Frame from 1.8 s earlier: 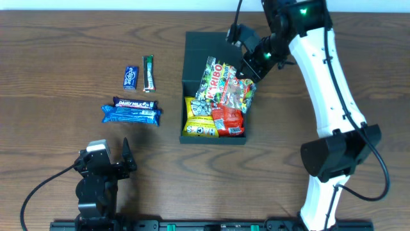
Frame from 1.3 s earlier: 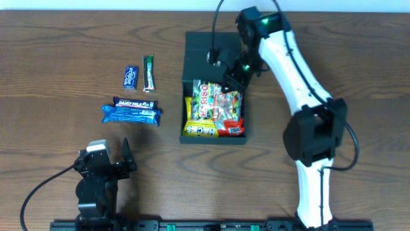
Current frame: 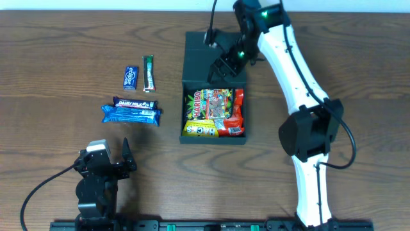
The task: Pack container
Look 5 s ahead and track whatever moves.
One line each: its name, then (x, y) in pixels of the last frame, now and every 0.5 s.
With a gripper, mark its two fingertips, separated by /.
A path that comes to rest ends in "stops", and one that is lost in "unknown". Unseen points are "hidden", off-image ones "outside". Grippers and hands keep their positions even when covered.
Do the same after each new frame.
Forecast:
robot's left gripper: (92, 144)/(125, 139) (92, 144)/(125, 139) (92, 144)/(125, 139) (92, 144)/(125, 139) (92, 144)/(125, 139) (94, 144)/(127, 139) (116, 141)/(131, 130) (116, 128)/(131, 112) (111, 109)/(128, 82) (121, 121)/(135, 95) (126, 124)/(138, 99)
robot's right gripper: (210, 81)/(222, 66) (215, 94)/(215, 94) (220, 105)/(220, 105) (218, 96)/(218, 96) (217, 53)/(225, 45) (232, 68)/(260, 42) (273, 52)/(307, 32) (308, 40)/(341, 26) (308, 42)/(340, 28) (307, 44)/(339, 30) (303, 51)/(333, 39)

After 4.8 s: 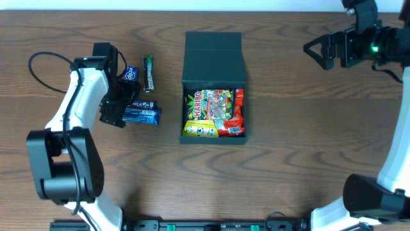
long blue cookie pack: (131, 115) (131, 115) (131, 115) (132, 114) (133, 112) (130, 111) (138, 108) (172, 104) (196, 107) (216, 112) (221, 113)
robot's left gripper: (125, 123)/(137, 98) (128, 128)/(140, 104) (130, 124)/(141, 101) (130, 120)/(139, 103) (132, 118)/(139, 107) (132, 119)/(138, 110) (118, 108)/(125, 99) (160, 104)/(168, 96) (204, 107)/(210, 97) (217, 113)/(222, 102) (222, 116)/(227, 105)

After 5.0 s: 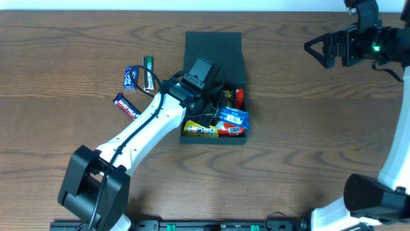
long blue cookie pack: (221, 114) (213, 121) (213, 122) (215, 126) (216, 126) (215, 126) (215, 127) (214, 129) stops
robot's left gripper: (222, 115)/(227, 105) (212, 126)/(214, 115) (211, 127)/(213, 116) (214, 130)/(216, 118) (214, 129)/(216, 118) (213, 128)/(216, 117) (213, 129)/(216, 118) (213, 134)/(218, 111) (221, 129)/(231, 101) (174, 109)/(196, 84) (131, 103)/(160, 88)

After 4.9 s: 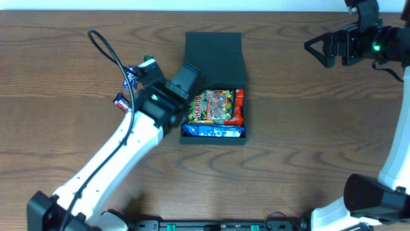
purple Dairy Milk bar: (131, 110) (131, 110) (131, 110) (131, 110) (131, 110) (132, 110) (133, 111) (156, 105) (191, 99) (196, 101) (193, 103)
robot's left gripper: (141, 102)/(170, 87) (121, 108)/(150, 100) (120, 120)/(146, 111) (120, 112)/(143, 98) (124, 113)/(144, 101) (130, 110)/(137, 105) (131, 111)/(135, 109) (135, 91)/(140, 89) (198, 97)/(202, 97) (196, 99)/(200, 100) (194, 103)/(198, 104)

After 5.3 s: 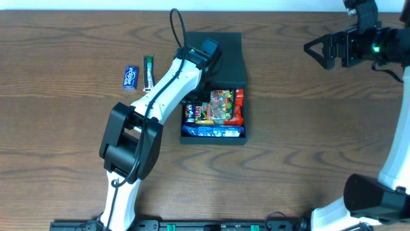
slim green snack bar: (149, 73) (149, 73) (149, 73) (149, 73) (149, 73) (149, 73) (149, 73) (150, 74) (150, 69) (173, 73) (195, 86)
robot's left gripper: (191, 101)/(195, 102) (190, 96)/(204, 96) (141, 52)/(163, 49) (138, 64)/(158, 61) (141, 66)/(161, 63) (143, 67)/(159, 64) (145, 67)/(158, 65) (148, 68)/(155, 67) (147, 71)/(153, 70) (160, 54)/(167, 53) (206, 82)/(213, 83)
robot's right gripper: (305, 47)/(334, 36) (305, 47)/(334, 36) (305, 47)/(334, 36) (305, 47)/(334, 36) (305, 48)/(334, 36) (305, 48)/(334, 36) (305, 48)/(334, 37) (305, 48)/(334, 37) (305, 47)/(334, 36) (308, 44)/(337, 33) (337, 40)/(368, 35)

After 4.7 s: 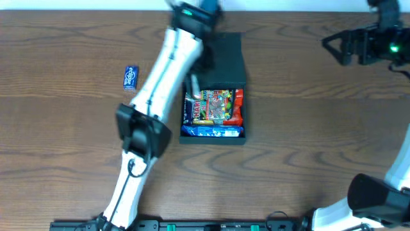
slim green snack bar: (193, 81) (195, 89) (197, 97) (199, 105) stops
robot's left gripper: (189, 72)/(197, 72) (207, 82)/(215, 83) (199, 86)/(206, 88) (200, 95)/(207, 95) (198, 98)/(205, 98) (193, 98)/(208, 98) (169, 56)/(187, 58) (107, 65)/(126, 63) (122, 78)/(138, 77) (126, 80)/(142, 80) (127, 79)/(140, 79)
robot's right gripper: (324, 42)/(355, 33) (337, 40)/(367, 35) (335, 41)/(365, 35) (334, 42)/(364, 38) (334, 42)/(364, 38) (334, 42)/(364, 38) (334, 43)/(364, 38) stops

